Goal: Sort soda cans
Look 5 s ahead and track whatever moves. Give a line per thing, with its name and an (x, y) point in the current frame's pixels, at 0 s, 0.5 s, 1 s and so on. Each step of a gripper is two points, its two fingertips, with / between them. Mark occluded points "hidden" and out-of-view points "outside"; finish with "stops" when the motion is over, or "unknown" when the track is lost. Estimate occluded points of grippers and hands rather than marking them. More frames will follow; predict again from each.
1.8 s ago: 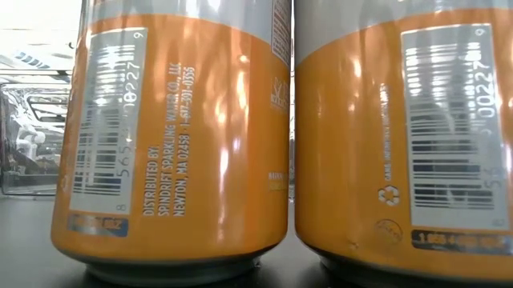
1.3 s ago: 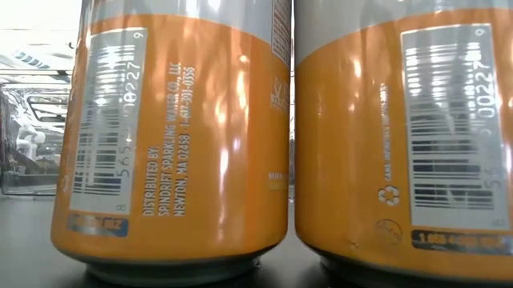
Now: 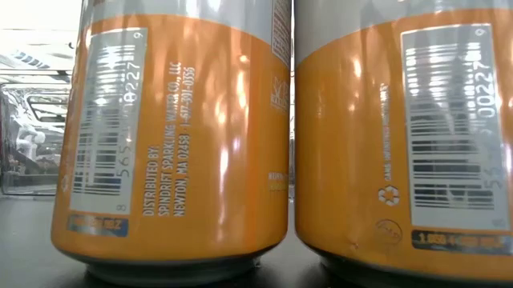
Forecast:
robot's left gripper: outside outside outside outside outside outside outside outside outside (132, 55)/(134, 38) (168, 103)/(172, 96)

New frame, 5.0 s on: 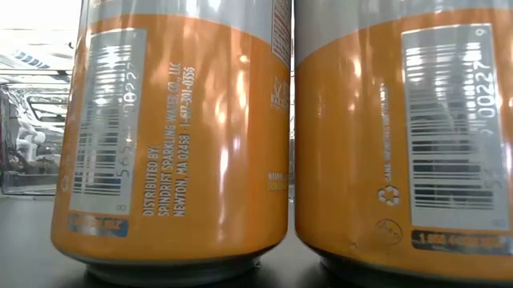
robot's left gripper: (168, 103)/(172, 96) (177, 110)/(183, 104) (179, 123)/(186, 119) (178, 123)/(185, 120) (175, 126)/(183, 122) (165, 112)/(172, 104) (117, 78)/(128, 64) (42, 42)/(59, 17) outside outside outside

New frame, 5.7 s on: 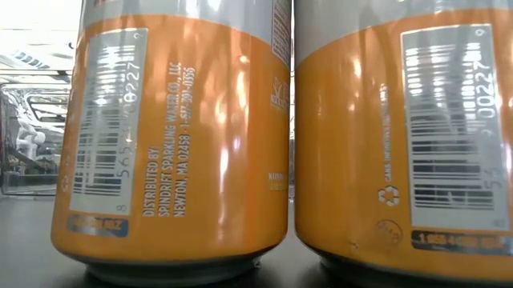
silver and blue can: hidden hidden hidden hidden hidden (50, 26) (71, 19) hidden hidden hidden hidden
robot's left gripper: outside outside outside outside outside outside (79, 24)/outside (119, 71)/(124, 58) (128, 97)/(134, 91) (133, 112)/(140, 106) (133, 113)/(141, 106)

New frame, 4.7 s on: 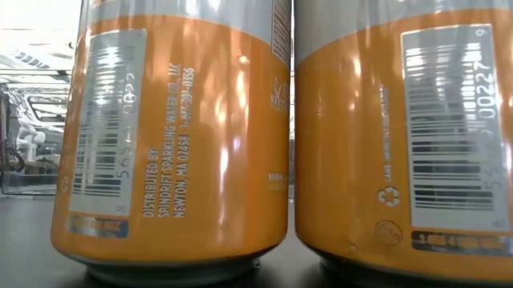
robot's left gripper: (133, 113)/(140, 106) (135, 113)/(143, 106) (138, 113)/(147, 106) (138, 113)/(146, 106) (137, 113)/(147, 106) (129, 113)/(139, 104) (134, 83)/(145, 67) (102, 40)/(106, 3) outside (72, 11)/outside (74, 9)/outside

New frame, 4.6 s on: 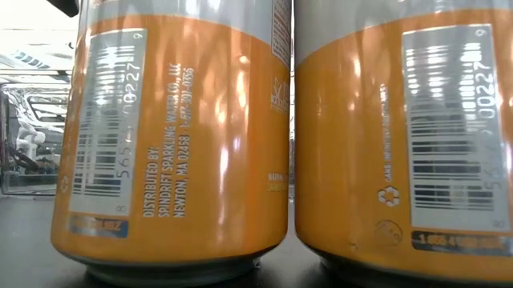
robot's left gripper: (73, 10)/outside (74, 9)/outside (74, 9)/outside (74, 9)/outside (76, 3)/outside (76, 3)/outside outside outside outside (86, 4)/outside (86, 4)/outside
robot's right gripper: outside outside outside/(378, 12) outside/(370, 8) outside/(365, 21) outside/(382, 32) outside outside outside/(386, 8) outside/(375, 31) outside/(370, 54)

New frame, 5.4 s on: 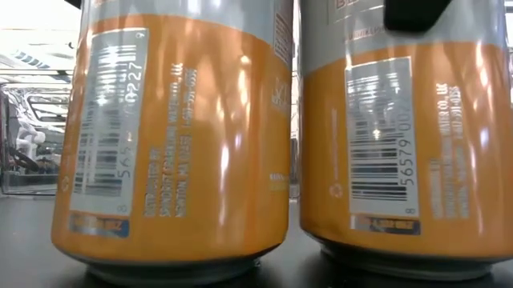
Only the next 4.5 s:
orange and silver Spindrift can: (407, 120) (421, 103) (396, 32) (308, 24) hidden hidden hidden hidden hidden hidden
robot's left gripper: (86, 4)/outside (86, 4)/outside (86, 3)/outside (86, 4)/outside (86, 4)/outside (86, 4)/outside (86, 3)/outside (88, 3)/outside (94, 2)/outside (104, 39)/(5, 7)
robot's right gripper: (388, 25)/(376, 90) (411, 24)/(391, 81) outside outside/(312, 9) (263, 39)/(279, 52) (251, 107)/(266, 114) (240, 127)/(256, 135) (240, 137)/(257, 145) stops

